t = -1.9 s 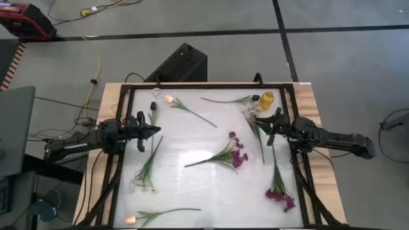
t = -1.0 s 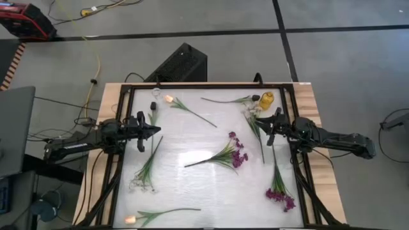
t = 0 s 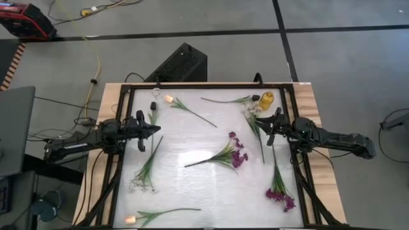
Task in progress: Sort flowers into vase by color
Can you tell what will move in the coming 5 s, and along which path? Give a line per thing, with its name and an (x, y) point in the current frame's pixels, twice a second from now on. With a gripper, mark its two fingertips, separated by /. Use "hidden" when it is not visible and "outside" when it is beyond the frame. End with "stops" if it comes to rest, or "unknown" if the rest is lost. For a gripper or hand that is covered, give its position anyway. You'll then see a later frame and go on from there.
purple flower bunch: (279, 187) (279, 187) (279, 187) (279, 187) (279, 187) (278, 187) (271, 188) (263, 190) (270, 149) (281, 97) (283, 79)
robot's right gripper: (255, 123)/(256, 119) (255, 122)/(256, 119) (255, 126)/(255, 122) (252, 144)/(251, 140) (270, 160)/(267, 158) (280, 161)/(276, 159) (280, 163)/(276, 162) (273, 168)/(273, 168) (252, 168)/(252, 168) (268, 99)/(268, 99) (273, 85)/(273, 85)

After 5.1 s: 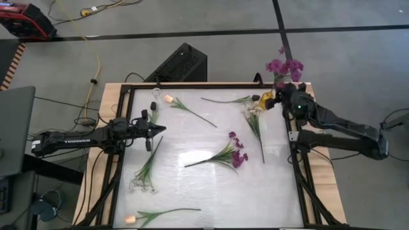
purple flower bunch: (282, 77) (282, 77) (278, 77) (275, 78) (270, 85) stops
purple flower bunch: (225, 155) (225, 155) (225, 155) (225, 155) (225, 155) (225, 155) (225, 155) (225, 155) (225, 155) (225, 148) (224, 135)
robot's left gripper: (166, 129)/(166, 129) (166, 129)/(166, 129) (166, 129)/(166, 129) (166, 132)/(166, 132) (167, 133)/(167, 133) (167, 135)/(167, 136) (167, 139)/(166, 147) (187, 150)/(185, 160) (205, 155)/(204, 164) (204, 158)/(204, 162) (201, 143)/(201, 144)
robot's right gripper: (274, 84)/(274, 84) (274, 85)/(274, 85) (273, 85)/(273, 85) (271, 88)/(273, 88) (270, 97)/(278, 93) (262, 117)/(268, 111) (256, 155)/(258, 148) (246, 172)/(248, 163) (247, 176)/(248, 168) stops

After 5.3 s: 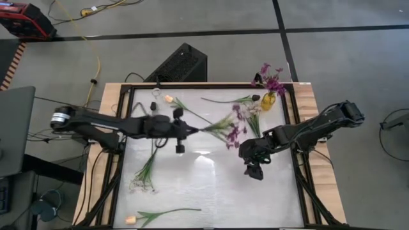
purple flower bunch: (224, 128) (198, 108) (197, 107) (199, 108) (209, 111) (219, 114) (263, 108) (286, 91) (318, 73) (311, 69) (305, 59)
robot's left gripper: (198, 129)/(198, 130) (183, 121)/(183, 122) (182, 122)/(182, 122) (183, 122)/(183, 122) (183, 121)/(183, 123) (184, 121)/(185, 130) stops
robot's right gripper: (245, 174)/(245, 165) (208, 157)/(206, 144) (190, 131)/(190, 118) (182, 129)/(181, 116) (181, 120)/(181, 118) (210, 129)/(210, 128) (256, 119)/(256, 119) (280, 106)/(280, 105) (304, 85)/(305, 85) (299, 81)/(300, 81) (291, 72)/(292, 72)

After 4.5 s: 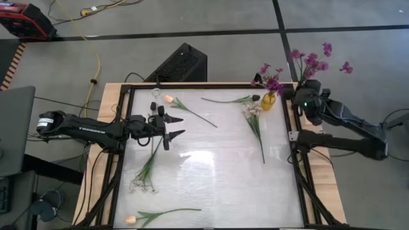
purple flower bunch: (311, 69) (305, 59) (300, 62) (295, 65) (291, 71) (287, 79) stops
robot's left gripper: (183, 120)/(185, 130) (183, 121)/(185, 130) (183, 119)/(185, 128) (183, 119)/(185, 129) (183, 119)/(185, 129) (183, 119)/(185, 129) (183, 120)/(185, 129) (183, 121)/(185, 130) (198, 132)/(197, 142) (219, 111)/(219, 120) (211, 97)/(211, 105)
robot's right gripper: (299, 81)/(300, 81) (291, 72)/(292, 72) (284, 77)/(284, 77) (281, 81)/(281, 81) (279, 84)/(282, 83) (280, 89)/(285, 87) (281, 99)/(286, 96) (279, 111)/(282, 108) (265, 132)/(265, 127) (253, 163)/(253, 156) (251, 170)/(251, 164)

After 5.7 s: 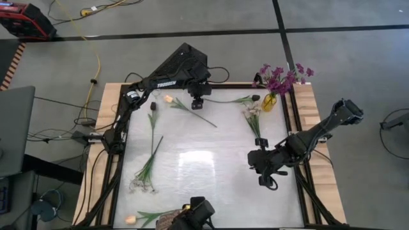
dark purple tulip: (235, 100) (235, 100) (227, 100) (217, 111) (207, 122) (200, 132) (202, 140) (205, 147) (207, 152) (211, 150) (210, 146)
white flower bunch: (255, 127) (255, 127) (255, 127) (257, 132) (260, 136) (261, 140) stops
robot's left gripper: (202, 96)/(202, 104) (201, 101)/(200, 106) (195, 103)/(195, 103) (193, 111)/(193, 111) (181, 114)/(181, 114) (173, 130)/(173, 130) (174, 149)/(174, 149) (180, 161)/(180, 161) (176, 162)/(176, 162) (173, 167)/(171, 171) (180, 153)/(181, 160)
robot's right gripper: (251, 169)/(251, 164) (250, 172)/(250, 167) (250, 172)/(249, 167) (236, 172)/(236, 167) (213, 175)/(212, 170) (198, 178)/(196, 173) (194, 166)/(192, 159) (195, 163)/(193, 155) (198, 163)/(197, 159) (202, 159)/(202, 159) (191, 148)/(191, 148)

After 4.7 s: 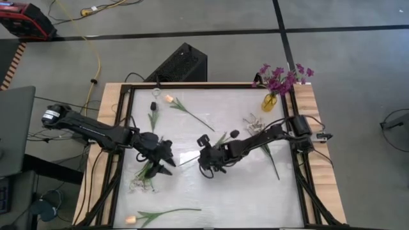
dark purple tulip: (213, 147) (208, 145) (203, 143) (204, 133) (206, 121) (202, 124) (201, 129) (202, 130) (205, 132) (209, 134) (242, 116)
robot's left gripper: (176, 166)/(173, 173) (182, 156)/(183, 163) (183, 161)/(184, 162) (186, 154)/(186, 154) (192, 137)/(192, 137) (197, 131)/(197, 131) (197, 134)/(197, 134) (197, 134)/(197, 134) (197, 131)/(197, 132) (194, 128)/(194, 136) (192, 125)/(193, 133)
robot's right gripper: (200, 152)/(200, 152) (187, 147)/(187, 147) (187, 147)/(187, 147) (187, 150)/(185, 148) (205, 150)/(202, 143) (218, 142)/(218, 134) (199, 138)/(197, 130) (194, 131)/(193, 124) (194, 129)/(194, 129) (217, 132)/(217, 132) (267, 110)/(267, 110)

